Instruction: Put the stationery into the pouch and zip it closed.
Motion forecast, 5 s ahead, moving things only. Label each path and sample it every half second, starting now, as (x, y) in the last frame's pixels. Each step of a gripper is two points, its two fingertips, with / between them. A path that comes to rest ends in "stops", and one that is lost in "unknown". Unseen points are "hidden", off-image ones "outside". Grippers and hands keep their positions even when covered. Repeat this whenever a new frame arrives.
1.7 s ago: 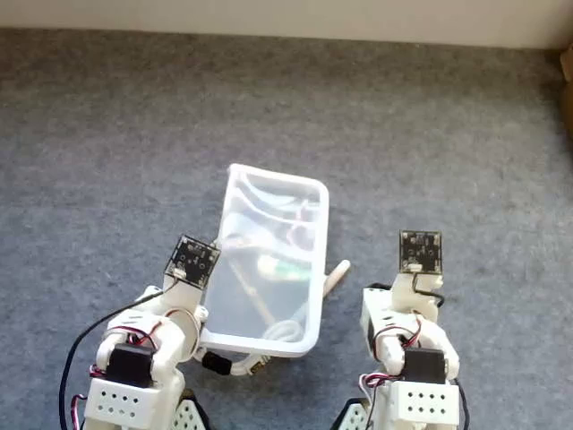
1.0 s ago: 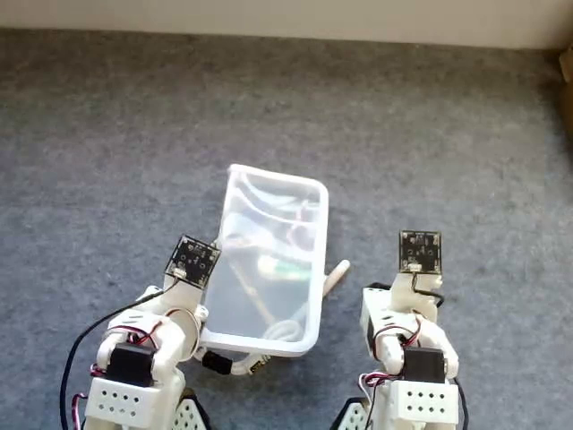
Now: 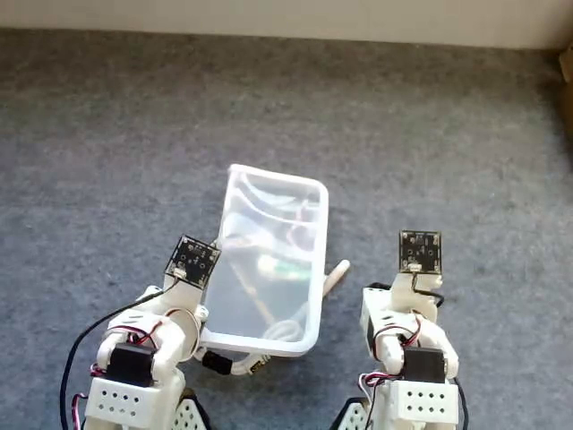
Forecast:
translucent white zipper pouch: (267, 262) (267, 262) (267, 262) (267, 262) (269, 263) (279, 271) (290, 277) (293, 278) (286, 271) (280, 265) (280, 265)
left gripper: (185, 285)/(192, 288) (185, 285)/(192, 288) (169, 282)/(185, 283) (141, 277)/(172, 275) (130, 275)/(167, 272) (183, 283)/(198, 291) (141, 275)/(183, 262) (115, 269)/(173, 244) (111, 269)/(169, 243) (108, 268)/(165, 243) (93, 269)/(149, 239)
right gripper: (386, 284)/(394, 284) (386, 284)/(394, 284) (384, 279)/(393, 279) (382, 270)/(390, 270) (380, 262)/(389, 263) (380, 262)/(389, 264) (382, 263)/(392, 264) (377, 259)/(390, 259) (362, 250)/(379, 249) (347, 234)/(370, 232) (338, 206)/(364, 202)

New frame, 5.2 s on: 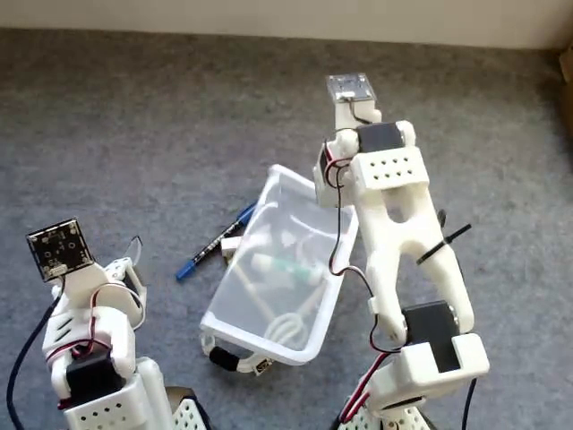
translucent white zipper pouch: (280, 265) (280, 265) (279, 264) (278, 245) (276, 225) (274, 205) stops
green and white glue stick: (286, 268) (286, 268) (286, 268) (285, 264) (284, 261) stops
left gripper: (84, 271)/(138, 236) (84, 271)/(138, 236) (84, 271)/(138, 236) (75, 273)/(127, 236) (65, 275)/(115, 236) (56, 277)/(104, 236) (52, 278)/(100, 237) stops
right gripper: (336, 197)/(361, 193) (333, 236)/(360, 229) (321, 277)/(342, 267) (312, 251)/(335, 242) (304, 226)/(327, 216) (296, 201)/(320, 191) (253, 246)/(278, 232) (210, 291)/(235, 274) (208, 293)/(233, 275) stops

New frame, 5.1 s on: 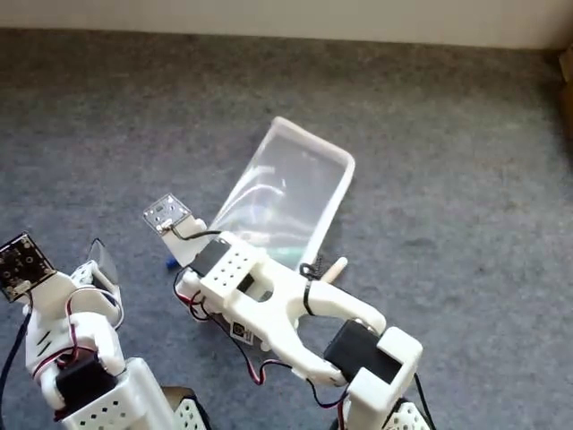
translucent white zipper pouch: (274, 205) (274, 205) (274, 205) (275, 206) (283, 206) (299, 202) (318, 196) (319, 196) (318, 197) (312, 199) (304, 199)
left gripper: (49, 279)/(97, 238) (49, 279)/(97, 238) (49, 279)/(97, 238) (49, 279)/(97, 238) (61, 275)/(112, 236) (104, 264)/(167, 238) (171, 256)/(242, 265) (187, 253)/(259, 265) (197, 246)/(264, 255) (203, 243)/(257, 250) (207, 238)/(241, 242)
right gripper: (208, 297)/(231, 279) (208, 299)/(228, 284) (210, 300)/(221, 291) (214, 302)/(223, 294) (218, 292)/(227, 284) (246, 273)/(256, 266) (275, 260)/(286, 254) (277, 260)/(287, 254) (277, 266)/(287, 260) (276, 275)/(286, 268) (277, 274)/(287, 268)

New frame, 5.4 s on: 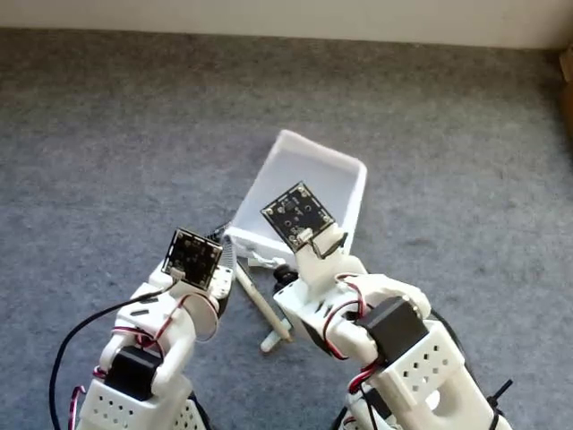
translucent white zipper pouch: (297, 199) (287, 197) (284, 195) (289, 196) (290, 204) (280, 210) (264, 220) (226, 214) (203, 209) (197, 208) (195, 208)
left gripper: (211, 235)/(227, 236) (205, 230)/(216, 232) (202, 227)/(212, 228) (198, 224)/(229, 233) (197, 223)/(236, 240) (201, 223)/(225, 238) (195, 228)/(204, 236) (154, 222)/(162, 226) (131, 214)/(139, 217) (126, 211)/(134, 213) (124, 208)/(132, 211)
right gripper: (278, 273)/(287, 267) (305, 273)/(315, 267) (329, 267)/(339, 260) (335, 265)/(345, 259) (329, 269)/(339, 263) (323, 272)/(334, 265) (322, 270)/(333, 263) (345, 260)/(385, 250) (346, 255)/(391, 240) (339, 249)/(383, 243) (332, 243)/(375, 249)

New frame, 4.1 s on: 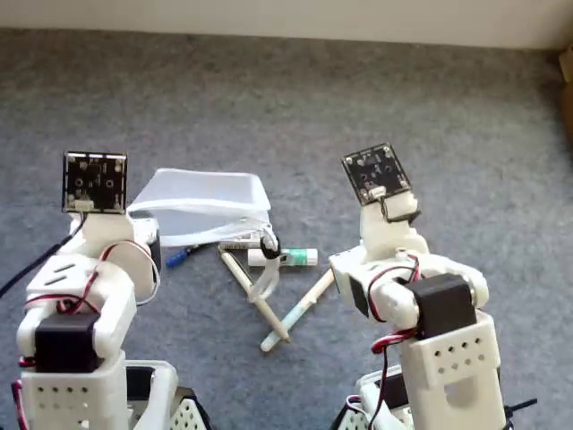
translucent white zipper pouch: (199, 208) (197, 208) (194, 208) (193, 208) (193, 207) (193, 206) (192, 205) (182, 203) (186, 191) (191, 179) (191, 179)
pastel pink and blue pen: (305, 305) (305, 305) (305, 305) (305, 305) (305, 306) (310, 294) (319, 274) (328, 247) (326, 184) (324, 122) (229, 143)
beige pen: (255, 295) (255, 295) (255, 295) (255, 295) (255, 295) (252, 294) (247, 294) (237, 300) stops
left gripper: (127, 212)/(135, 215) (125, 210)/(133, 213) (123, 208)/(131, 211) (123, 207)/(131, 210) (122, 207)/(130, 210) (121, 205)/(129, 208) (120, 202)/(129, 205) (111, 198)/(119, 201) (112, 182)/(120, 185) (113, 167)/(121, 169) (113, 167)/(121, 169)
right gripper: (345, 254)/(389, 238) (338, 248)/(382, 244) (331, 242)/(374, 250) (327, 258)/(364, 275) (333, 264)/(353, 276) (337, 252)/(350, 262) (341, 228)/(354, 236) (345, 199)/(361, 206) (353, 144)/(371, 147) (361, 90)/(382, 88) (237, 124)/(254, 113)

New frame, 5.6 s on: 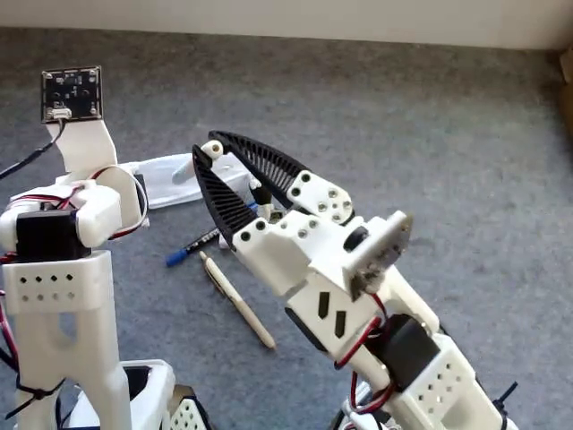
translucent white zipper pouch: (191, 179) (191, 179) (191, 179) (189, 179) (185, 179) (175, 178) (160, 174) (150, 172) (145, 171) stops
pastel pink and blue pen: (196, 163) hidden hidden hidden (185, 184) (178, 182) (158, 177) (146, 175) (142, 175) stops
green and white glue stick: hidden hidden hidden hidden (282, 257) (282, 257) (282, 257) (279, 259) (273, 262) (278, 264) (302, 263)
left gripper: (113, 167)/(121, 169) (113, 167)/(121, 169) (113, 167)/(121, 169) (110, 167)/(118, 170) (106, 168)/(114, 171) (97, 170)/(105, 172) (75, 172)/(83, 173) (62, 174)/(70, 175) (57, 175)/(65, 176) stops
right gripper: (195, 145)/(210, 133) (188, 145)/(206, 129) (181, 144)/(201, 125) (206, 144)/(229, 126) (253, 143)/(279, 131) (284, 189)/(314, 178) (289, 249)/(317, 233) (282, 273)/(306, 253) (273, 281)/(296, 258) (280, 281)/(296, 260) (300, 274)/(312, 258)

